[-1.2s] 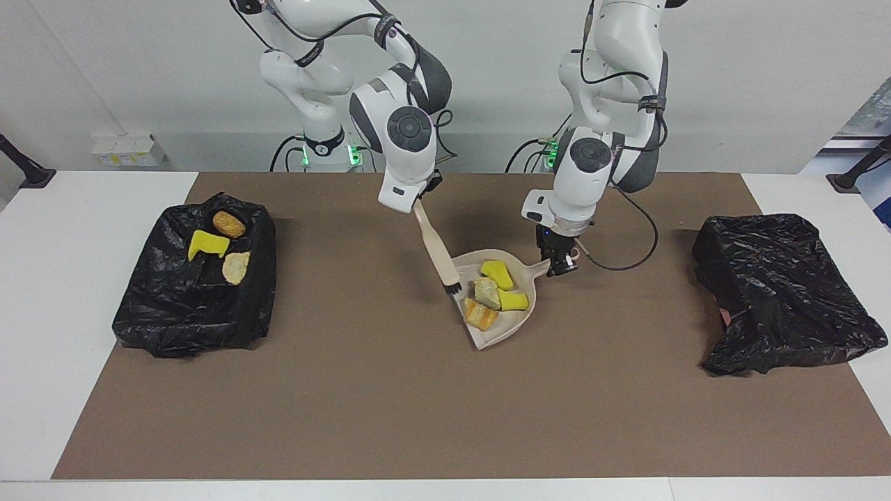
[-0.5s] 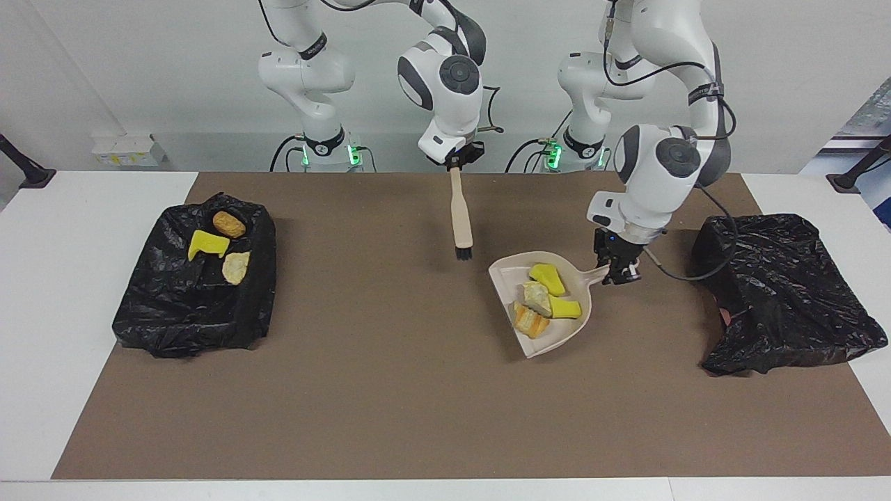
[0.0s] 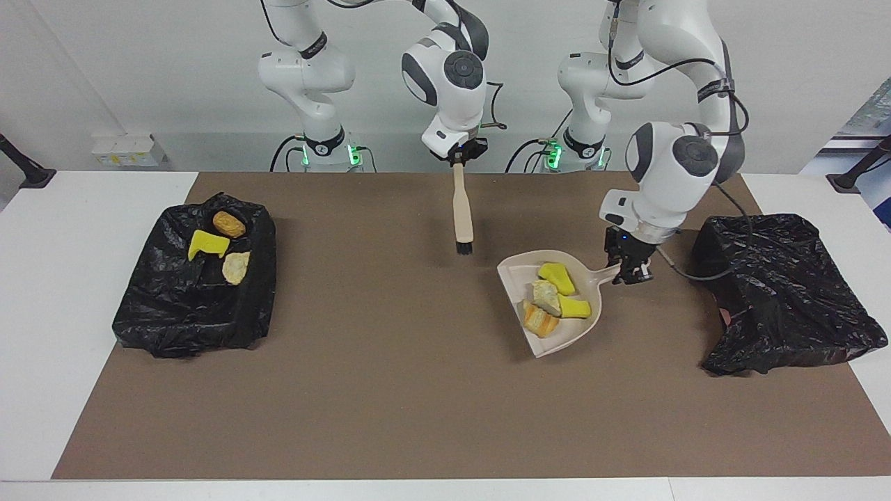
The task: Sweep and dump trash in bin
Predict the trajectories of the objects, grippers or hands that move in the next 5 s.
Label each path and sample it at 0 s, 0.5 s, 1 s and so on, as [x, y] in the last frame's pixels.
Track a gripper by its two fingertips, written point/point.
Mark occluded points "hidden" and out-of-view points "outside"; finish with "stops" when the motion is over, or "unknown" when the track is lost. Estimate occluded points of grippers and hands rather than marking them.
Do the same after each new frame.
beige dustpan: [553, 299] [674, 272] [788, 245] [817, 257] [824, 260] [859, 244] [827, 249] [776, 262] [726, 276] [663, 290] [568, 294]
yellow sponge wedge: [557, 276] [674, 252] [787, 227] [813, 238] [818, 241] [798, 257] hidden hidden [802, 259] stops
yellow sponge block: [575, 308] [694, 285] [812, 258] [837, 268] [841, 271] [807, 291] [797, 295] stops
pale yellowish food scrap: [546, 296] [665, 270] [777, 244] [791, 256] [792, 260] [764, 293] [759, 299] hidden hidden [759, 299] [759, 299]
striped bread roll: [539, 320] [658, 292] [770, 263] [776, 279] [768, 288] [775, 283] [777, 281] hidden hidden [777, 281] [777, 281]
robot's left gripper: [702, 259]/[709, 271] [789, 235]/[797, 247] [870, 221]/[879, 231] outside outside outside outside [831, 208]/[844, 218] [750, 221]/[765, 229] [656, 229]/[671, 234] [562, 231]/[576, 234]
robot's right gripper: [474, 156]/[483, 156] [469, 163]/[478, 163] [463, 165]/[480, 165] [442, 191]/[477, 193] [409, 188]/[448, 188] [403, 188]/[443, 189] [363, 190]/[406, 192] [275, 180]/[322, 185] [233, 158]/[280, 168] [224, 159]/[272, 168] [217, 159]/[264, 168]

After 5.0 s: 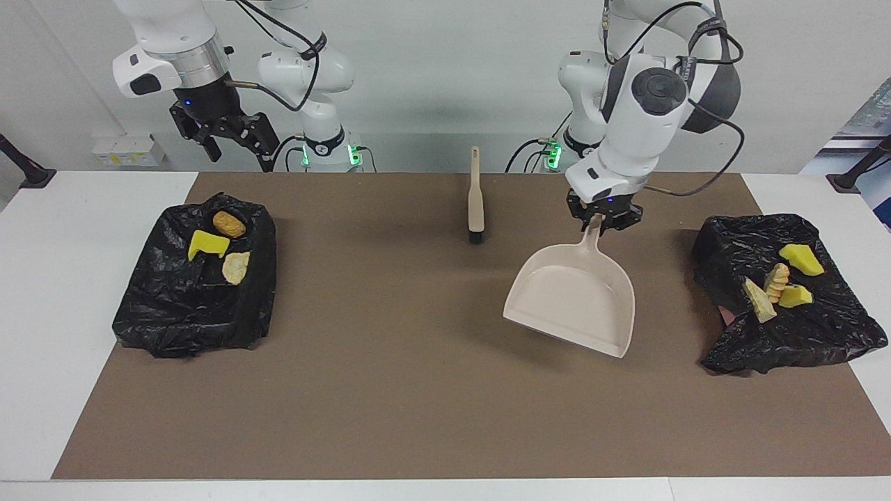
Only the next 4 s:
beige dustpan: [574, 294] [517, 304] [483, 315] [473, 315] stops
robot's left gripper: [572, 230]/[586, 233] [490, 257]/[503, 259] [466, 264]/[482, 264] [487, 273]/[526, 271] [564, 274]/[605, 268] [649, 261]/[693, 258] [691, 232]/[739, 236] [691, 202]/[739, 204] [688, 186]/[735, 189]

